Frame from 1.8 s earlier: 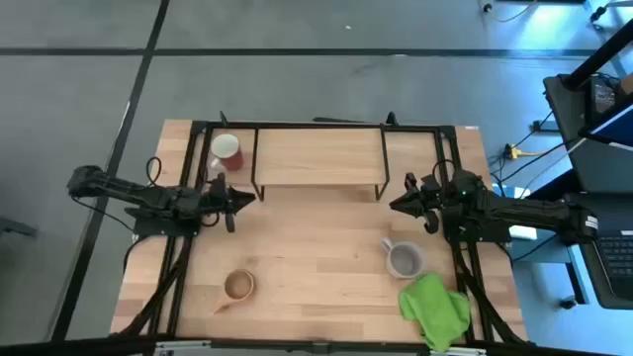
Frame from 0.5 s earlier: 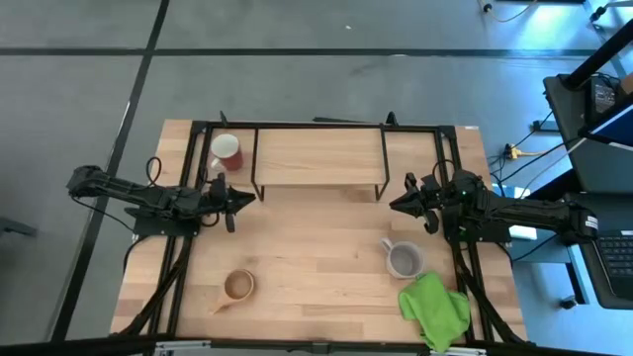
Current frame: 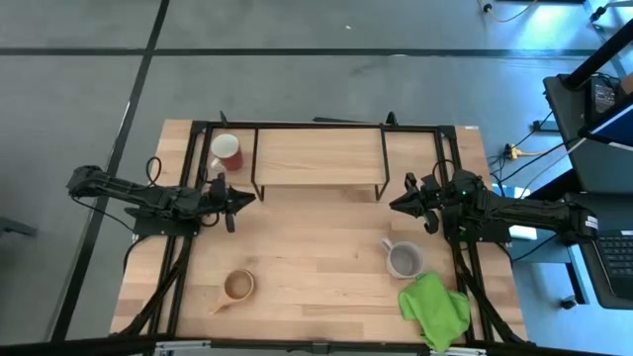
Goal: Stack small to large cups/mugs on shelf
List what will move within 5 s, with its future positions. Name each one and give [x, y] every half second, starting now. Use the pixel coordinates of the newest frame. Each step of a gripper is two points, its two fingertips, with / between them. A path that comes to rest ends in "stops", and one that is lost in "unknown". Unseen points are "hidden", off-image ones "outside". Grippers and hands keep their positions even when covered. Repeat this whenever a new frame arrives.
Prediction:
robot's right gripper: [391, 207]/[390, 204] [391, 207]/[390, 204] [391, 207]/[390, 204] [391, 207]/[390, 203] [394, 204]/[393, 200] [439, 176]/[439, 172] [431, 177]/[431, 172] [430, 177]/[430, 173] [442, 139]/[442, 136] [410, 147]/[411, 145] [423, 124]/[424, 122]

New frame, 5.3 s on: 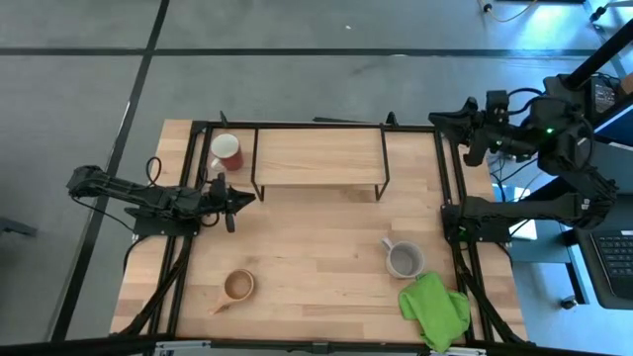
robot's right gripper: [428, 117]/[428, 115] [416, 118]/[416, 116] [431, 138]/[432, 136] [437, 185]/[439, 183] [427, 214]/[433, 208] [423, 236]/[429, 228] [416, 240]/[424, 232] [415, 239]/[424, 232] [416, 237]/[424, 230] [416, 237]/[425, 230] [420, 244]/[430, 239]

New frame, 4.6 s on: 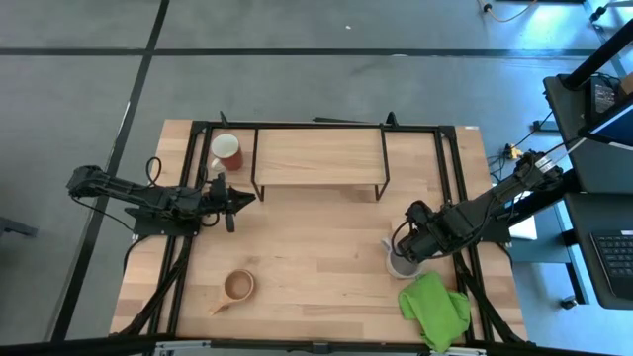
robot's right gripper: [417, 237]/[426, 230] [419, 245]/[428, 240] [412, 248]/[420, 242] [400, 245]/[408, 240] [386, 233]/[392, 229] [388, 243]/[388, 243] [381, 256]/[381, 256] [370, 227]/[371, 226] [412, 222]/[413, 221] [426, 253]/[429, 252] [416, 261]/[425, 260]

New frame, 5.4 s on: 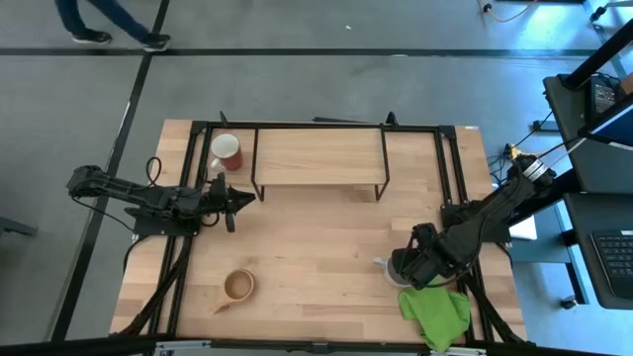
light gray mug: [402, 269] [401, 269] [397, 266] [385, 257] [375, 251] [365, 244] [357, 245] [350, 247] [342, 249] stops
robot's right gripper: [416, 263]/[425, 262] [416, 264]/[423, 263] [414, 263]/[415, 262] [392, 242]/[393, 241] [376, 226]/[376, 224] [362, 226]/[362, 225] [346, 227]/[346, 226] [338, 237]/[337, 236] [336, 235]/[334, 232] [333, 235]/[330, 229] [340, 230]/[343, 223]

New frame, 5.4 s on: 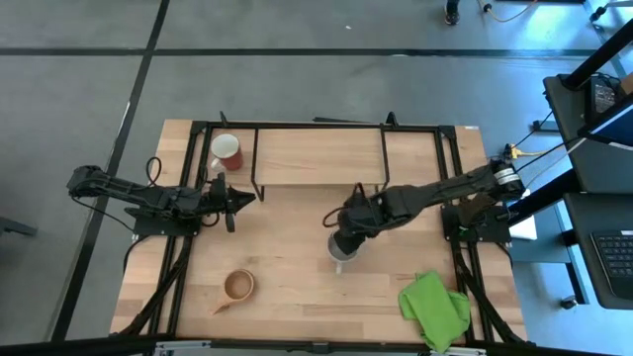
light gray mug: [343, 249] [343, 249] [343, 249] [343, 249] [343, 249] [343, 248] [341, 243] [335, 227] [331, 205] [330, 181] [328, 169]
robot's right gripper: [352, 236]/[359, 231] [356, 242]/[365, 239] [358, 246]/[366, 243] [355, 247]/[364, 245] [354, 244]/[360, 242] [356, 241]/[358, 241] [353, 237]/[355, 237] [346, 220]/[347, 219] [342, 196]/[343, 195] [340, 170]/[341, 169] [334, 155]/[336, 154]

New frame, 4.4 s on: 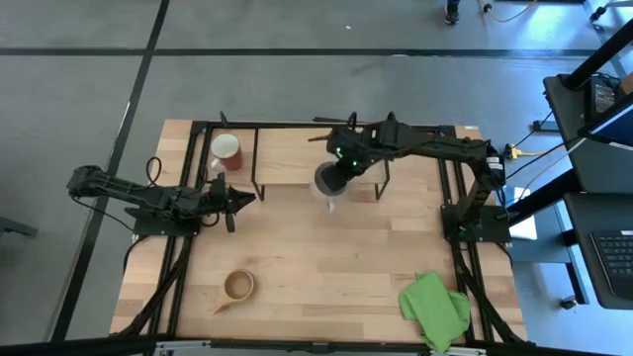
light gray mug: [330, 184] [328, 170] [326, 163] [323, 155] stops
robot's right gripper: [340, 173]/[341, 172] [336, 160]/[337, 159] [336, 143]/[337, 142] [330, 147]/[332, 146] [329, 143]/[331, 141] [325, 142]/[329, 139] [327, 138]/[331, 134] [334, 141]/[339, 137] [339, 162]/[340, 162] [338, 180]/[338, 180] [331, 174]/[331, 174]

